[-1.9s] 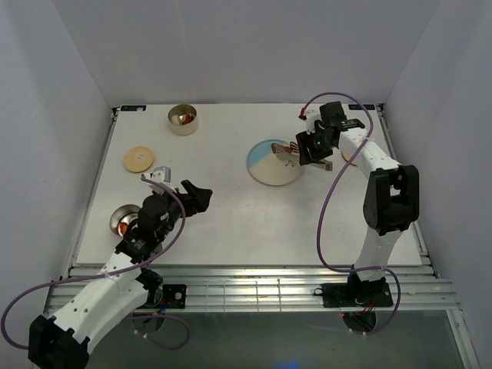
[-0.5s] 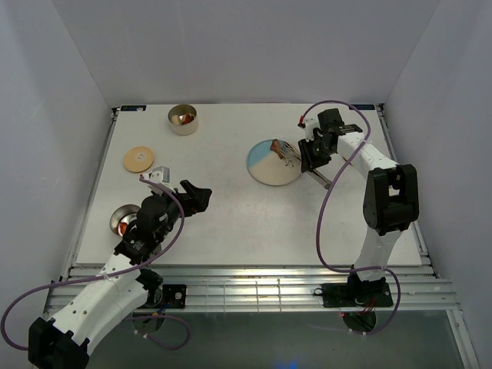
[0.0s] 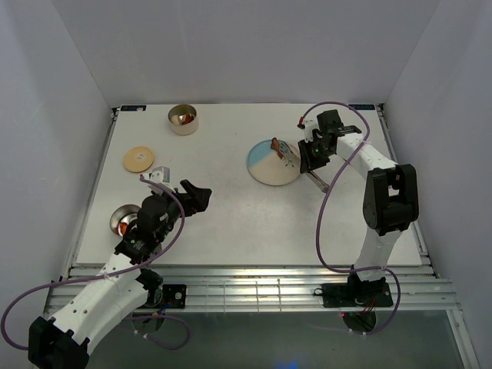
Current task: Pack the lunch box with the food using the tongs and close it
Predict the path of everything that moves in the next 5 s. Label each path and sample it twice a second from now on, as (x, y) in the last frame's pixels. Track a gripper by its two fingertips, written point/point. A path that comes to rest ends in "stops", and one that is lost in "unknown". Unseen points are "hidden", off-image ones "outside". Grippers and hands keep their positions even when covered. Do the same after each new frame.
metal tongs: (303, 166) (288, 170) (233, 193) (190, 220) (163, 214) (155, 213) (158, 219) (162, 228) (165, 220) (177, 202) (208, 162)
reddish-brown food piece: (277, 148) (259, 153) (198, 183) (154, 216) (129, 208) (122, 207) (124, 217) (128, 227) (132, 227) stops
robot's left gripper: (190, 193)/(210, 190) (189, 194)/(209, 190) (164, 141)/(190, 134) (132, 150)/(159, 146) (127, 156)/(154, 156) (84, 172)/(112, 172) (83, 176)/(112, 176) (103, 165)/(132, 161) (100, 156)/(128, 151) (108, 150)/(138, 145) (136, 140)/(168, 135)
robot's right gripper: (301, 172)/(305, 170) (296, 167)/(299, 167) (242, 180)/(245, 178) (192, 234)/(194, 230) (156, 213)/(158, 209) (156, 219)/(158, 216) (160, 226)/(162, 223) (163, 235)/(165, 232) (167, 230)/(172, 224) (174, 211)/(180, 204) (208, 165)/(217, 161)

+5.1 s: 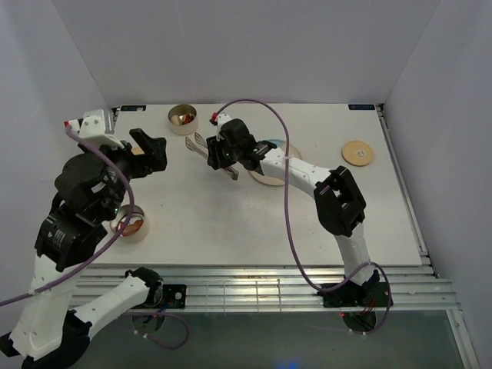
metal tongs: (212, 157) (222, 161) (238, 160) (290, 135) (315, 132) (320, 145) (326, 158) (329, 167) stops
robot's left gripper: (131, 142)/(163, 137) (120, 155)/(151, 152) (136, 155)/(166, 152) (156, 155)/(184, 153) (196, 169)/(219, 171) (200, 173)/(220, 175) (208, 182)/(227, 184) (216, 190)/(234, 193) (217, 190)/(234, 193) (214, 189)/(233, 191) (222, 154)/(241, 152)
robot's right gripper: (209, 163)/(218, 159) (223, 165)/(233, 163) (226, 168)/(235, 166) (262, 133)/(270, 131) (310, 163)/(318, 161) (311, 173)/(324, 171) (323, 161)/(343, 163) (358, 159)/(372, 167) (361, 160)/(371, 167) (365, 158)/(368, 161) (370, 158)/(371, 159)

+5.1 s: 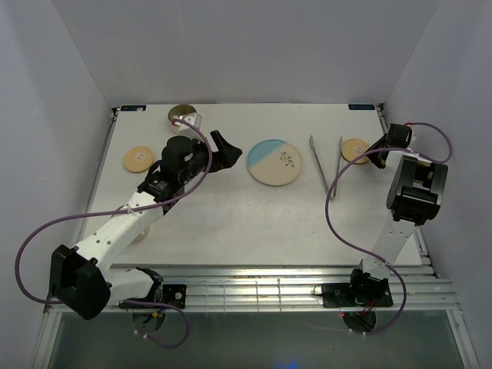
round beige steel-lined container: (183, 119) (183, 119) (183, 119) (183, 119) (183, 119) (183, 119) (184, 119) (190, 121) (207, 147) (228, 177) (226, 209)
round tan lid: (356, 151) (355, 150) (353, 149) (360, 146) (356, 138) (323, 135) (290, 131) (285, 132) (266, 146) (255, 189) (255, 208)
robot's left gripper: (220, 154)/(240, 151) (218, 148)/(238, 144) (216, 144)/(236, 140) (209, 139)/(229, 133) (172, 119)/(187, 107) (163, 127)/(177, 116) (169, 130)/(180, 120) (177, 127)/(180, 124) (193, 151)/(194, 151) (211, 182)/(211, 182) (210, 204)/(211, 204)
robot's right gripper: (368, 155)/(373, 160) (366, 151)/(371, 158) (367, 155)/(367, 155) (376, 151)/(377, 151) (381, 137)/(381, 138) (330, 120)/(331, 121) (306, 129)/(306, 129) (302, 130)/(302, 130) (282, 141)/(282, 141) (272, 190)/(272, 190) (270, 199)/(271, 199)

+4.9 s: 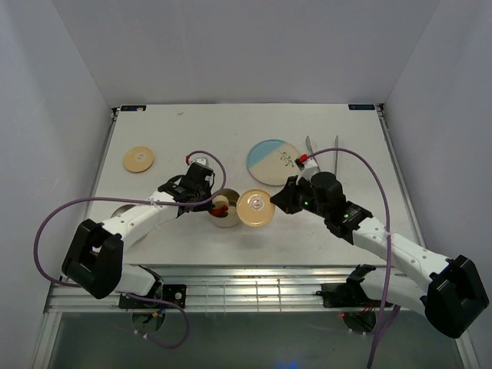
round tan lid: (256, 208) (251, 210) (235, 205) (231, 208) stops
robot's left gripper: (209, 205)/(209, 205) (210, 203)/(218, 202) (196, 183)/(211, 179) (208, 195)/(221, 193) (209, 195)/(222, 194) (208, 197)/(221, 196) (208, 202)/(220, 200) (207, 203)/(218, 201) (173, 156)/(187, 148) (114, 199)/(131, 181) (135, 213)/(148, 202)
robot's right gripper: (272, 198)/(272, 198) (266, 201)/(266, 201) (249, 193)/(250, 193) (244, 198)/(244, 198) (243, 194)/(243, 194) (241, 195)/(248, 192) (242, 186)/(242, 186) (238, 201)/(238, 201) (236, 191)/(239, 190) (239, 189)/(243, 187) (243, 189)/(246, 187)

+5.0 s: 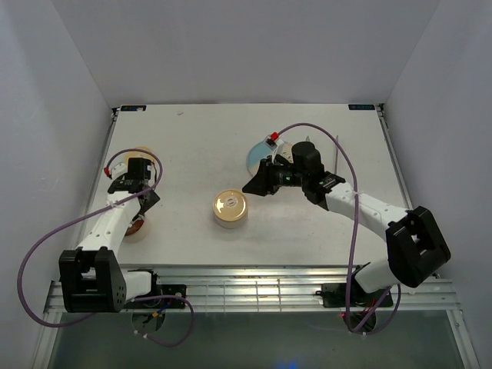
reddish-brown food piece: (132, 228) (134, 227) (160, 205) (182, 185) (182, 185) (182, 185) (182, 185) (182, 185) (182, 185) (182, 185) hidden
round beige steel-lined container: (129, 223) (131, 223) (157, 201) (179, 181) stops
round tan lid: (138, 159) (138, 159) (138, 159) (138, 159) (138, 159) (138, 159) (138, 159) (140, 158) (143, 156) (153, 150) (176, 172)
robot's left gripper: (135, 214)/(148, 204) (144, 213)/(149, 210) (182, 183)/(182, 183) (190, 167)/(208, 162) (123, 160)/(132, 148) (128, 175)/(135, 164) (130, 173)/(135, 162) (131, 168)/(132, 167) (129, 170)/(129, 170) (153, 159)/(153, 159) (166, 179)/(166, 179)
robot's right gripper: (242, 189)/(246, 186) (243, 191)/(246, 188) (246, 186)/(250, 184) (248, 173)/(252, 171) (248, 170)/(252, 168) (252, 168)/(254, 166) (257, 170)/(259, 169) stops

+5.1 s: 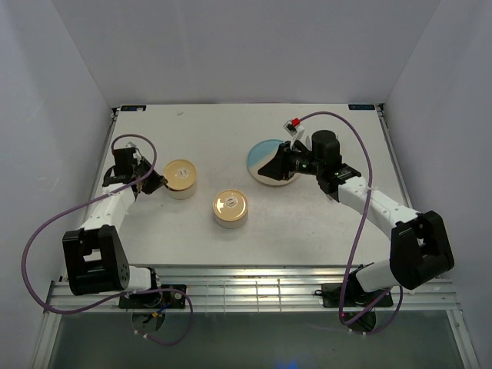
round beige steel-lined container: (179, 181) (179, 181) (179, 181) (179, 181) (179, 181) (179, 181) (179, 181) (180, 181) (186, 174) (188, 171) (188, 170)
round tan lid: (179, 175) (178, 177) (178, 177) (178, 177) (178, 177) (178, 177) (178, 177) (179, 177) (186, 170) (188, 166) (188, 165)
robot's left gripper: (166, 180)/(166, 180) (156, 186)/(167, 176) (164, 172)/(165, 171) (171, 176)/(171, 176) (169, 174)/(169, 174) (178, 170)/(178, 170) (177, 175)/(178, 174) (156, 181)/(170, 172) (169, 173)/(170, 172) (171, 172)/(172, 171) (172, 170)/(172, 170)
robot's right gripper: (258, 171)/(261, 169) (253, 170)/(257, 169) (203, 155)/(204, 155) (199, 171)/(199, 171) (202, 169)/(202, 169) (209, 169)/(209, 169) (208, 166)/(211, 165) (192, 167)/(205, 161) (192, 169)/(207, 163) (201, 166)/(216, 162) (197, 166)/(214, 165)

